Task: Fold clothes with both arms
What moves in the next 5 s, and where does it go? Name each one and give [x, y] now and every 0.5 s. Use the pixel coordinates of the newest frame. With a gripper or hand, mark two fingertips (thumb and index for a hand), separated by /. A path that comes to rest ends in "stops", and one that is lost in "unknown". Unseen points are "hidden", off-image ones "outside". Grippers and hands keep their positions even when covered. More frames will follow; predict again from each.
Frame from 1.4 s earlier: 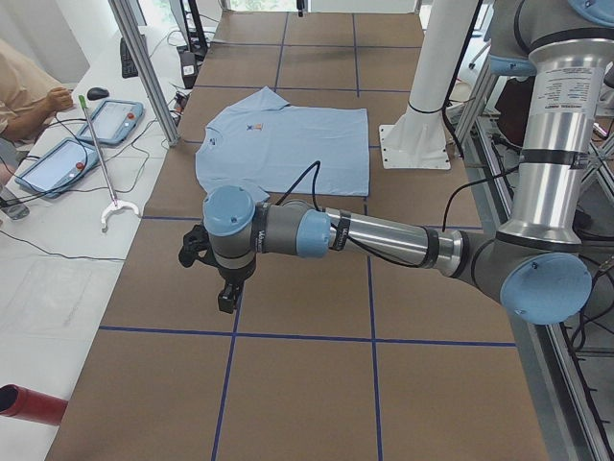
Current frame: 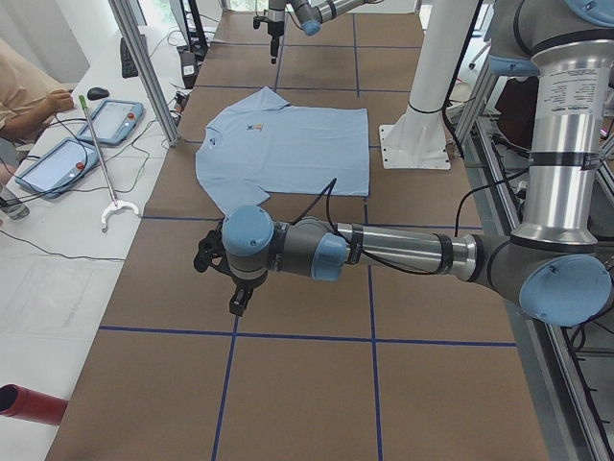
person's hand: [71, 92]/[74, 105] [71, 93]/[74, 105] [71, 93]/[74, 105] [71, 93]/[74, 105] [71, 93]/[74, 105] [71, 93]/[74, 105] [67, 91]/[71, 101] [63, 88]/[67, 97] [58, 85]/[64, 93] [28, 64]/[32, 65] [2, 46]/[5, 41]
robot's left gripper: [241, 305]/[256, 272] [250, 304]/[265, 272] [252, 299]/[268, 266] [252, 299]/[268, 266] [252, 298]/[268, 266] [252, 297]/[268, 264] [252, 296]/[268, 263] [253, 295]/[268, 262] [251, 274]/[267, 244] [243, 235]/[253, 209] [238, 217]/[242, 195]
robot's right gripper: [275, 63]/[277, 57] [270, 85]/[274, 79] [268, 89]/[273, 82] [266, 91]/[270, 86] [266, 91]/[267, 89] [265, 93]/[265, 93] [257, 107]/[257, 107] [256, 123]/[259, 121] [261, 131]/[271, 125] [287, 118]/[296, 113] [301, 105]/[309, 102]

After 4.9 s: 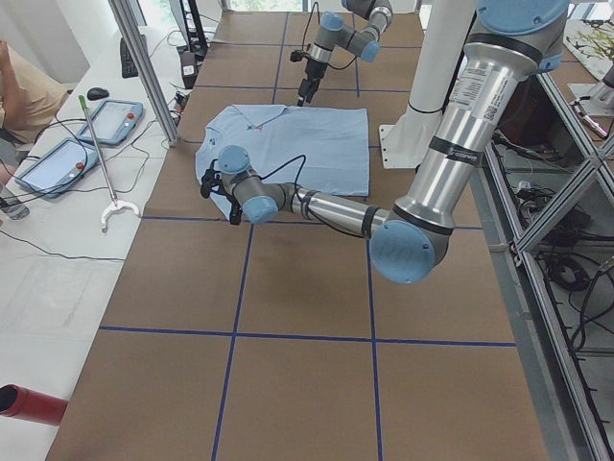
person's hand: [2, 46]/[5, 41] [2, 46]/[5, 42] [2, 47]/[5, 42] [4, 48]/[7, 44] [24, 60]/[29, 61] [44, 72]/[50, 78] [61, 82]/[67, 92] [69, 90]/[73, 101] stops
robot's left gripper: [238, 220]/[243, 197] [230, 219]/[233, 200] [228, 221]/[230, 204] [228, 222]/[230, 208] [229, 216]/[229, 213] [232, 194]/[232, 193] [240, 168]/[240, 167] [233, 162]/[233, 162] [246, 156]/[245, 145] [277, 150]/[274, 130] [292, 149]/[289, 128]
robot's right gripper: [300, 107]/[308, 103] [302, 104]/[310, 100] [302, 104]/[310, 100] [302, 104]/[309, 100] [302, 104]/[310, 100] [302, 104]/[310, 100] [302, 104]/[310, 100] [303, 104]/[310, 100] [304, 105]/[312, 101] [332, 108]/[340, 102] [348, 110]/[359, 103]

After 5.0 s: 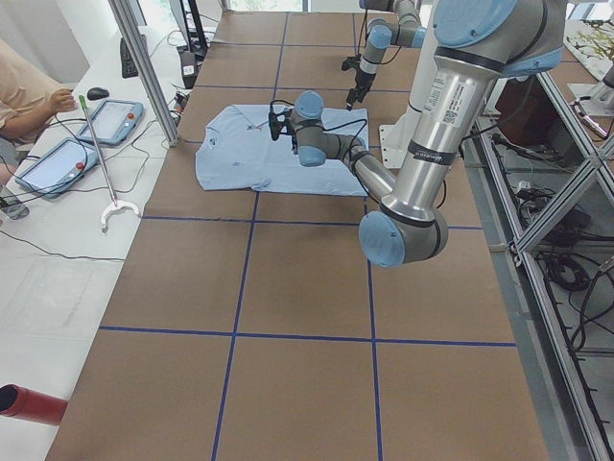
robot's left gripper: [294, 149]/[290, 128] [306, 150]/[303, 128] [308, 150]/[304, 128] [309, 150]/[305, 127] [309, 150]/[305, 128] [317, 148]/[311, 126] [352, 170]/[343, 153] [369, 194]/[360, 181] [371, 199]/[363, 187] stops
robot's right gripper: [350, 111]/[360, 103] [358, 112]/[369, 105] [360, 112]/[370, 104] [360, 114]/[369, 107] [363, 113]/[366, 111] [365, 109]/[366, 109] [363, 105]/[363, 105] stops

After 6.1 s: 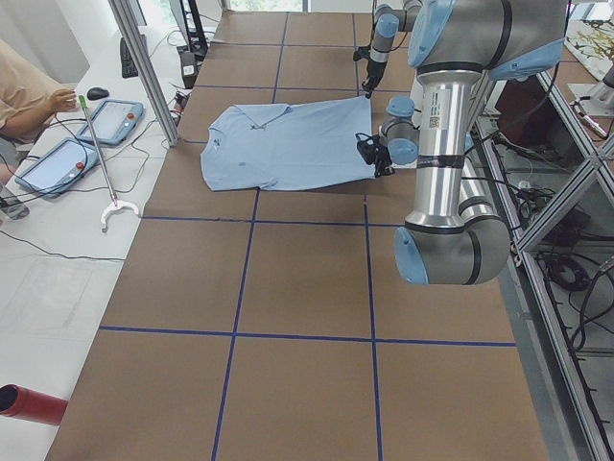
light blue T-shirt: [290, 145] [293, 145] [293, 145] [282, 146] [272, 146] [266, 147] [261, 148] [258, 150] stops
robot's left gripper: [376, 176]/[376, 176] [392, 154]/[392, 154] [357, 152]/[357, 152] [302, 163]/[302, 163] [262, 173]/[262, 173] [241, 178]/[241, 177] [234, 182]/[234, 182] [228, 181]/[228, 181] [225, 181]/[225, 181] [225, 182]/[225, 179] [231, 175]/[230, 171]
robot's right gripper: [368, 98]/[368, 98] [373, 87]/[374, 87] [342, 86]/[343, 86] [299, 87]/[299, 87] [267, 96]/[268, 95] [255, 100]/[255, 100] [250, 101]/[250, 101] [248, 102]/[248, 101] [247, 102]/[247, 102] [242, 105]/[248, 98] [269, 102]/[278, 95]

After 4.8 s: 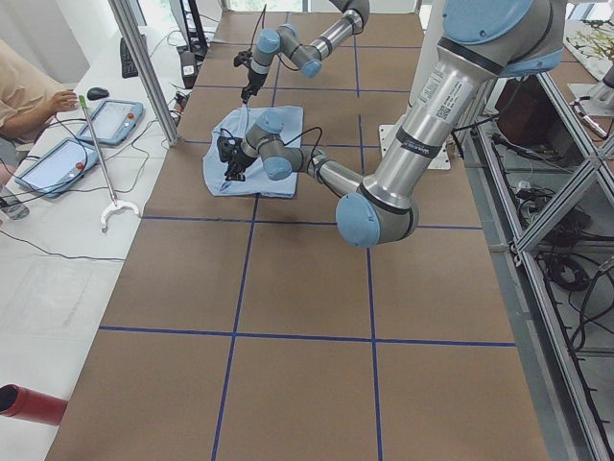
light blue T-shirt: [254, 153] [254, 153] [254, 153] [254, 153] [256, 152] [259, 152] [296, 140] [321, 133] [336, 130] [345, 129] [345, 129]
robot's left gripper: [228, 180]/[227, 175] [232, 172]/[231, 167] [234, 166]/[234, 161] [235, 165]/[234, 160] [235, 165]/[235, 159] [236, 161]/[235, 156] [240, 154]/[240, 148] [260, 146]/[258, 137] [288, 148]/[283, 129] [324, 168]/[316, 151] [339, 174]/[331, 160]
robot's right gripper: [248, 104]/[257, 96] [283, 104]/[294, 99] [293, 109]/[305, 105] [295, 112]/[306, 107] [299, 112]/[302, 110] [308, 106]/[308, 106] [350, 96]/[351, 96] [397, 92]/[397, 92] [400, 93]/[404, 85] [355, 91]/[368, 82] [333, 90]/[346, 82]

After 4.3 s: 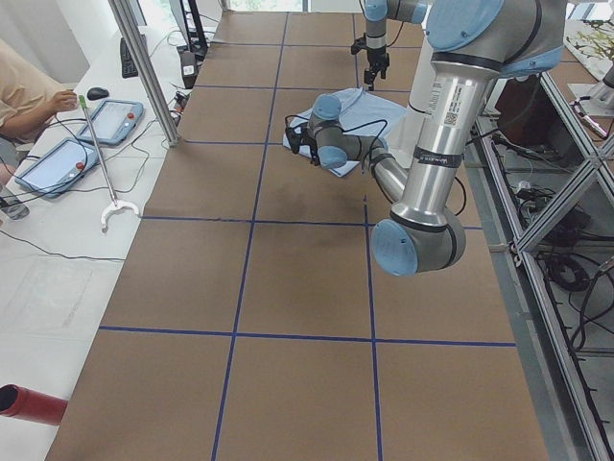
light blue T-shirt: [345, 129] [345, 129] [345, 129] [345, 129] [344, 129] [337, 130] [320, 133] [302, 137] [291, 140] [286, 142] [284, 143]
robot's left gripper: [312, 162]/[304, 143] [336, 173]/[328, 158] [343, 176]/[336, 164] [342, 175]/[338, 168] [339, 172]/[339, 172] [318, 170]/[318, 169] [264, 157]/[264, 157] [233, 153]/[233, 153] [223, 157]/[223, 157] [217, 162]/[217, 161] [228, 167]/[225, 156]
robot's right gripper: [373, 91]/[384, 81] [337, 89]/[349, 81] [331, 93]/[344, 84] [328, 94]/[341, 85] [324, 95]/[338, 86] [321, 93]/[334, 85] [317, 93]/[331, 87] [314, 92]/[328, 86] [315, 95]/[328, 89] [319, 103]/[329, 95] [331, 113]/[334, 101]

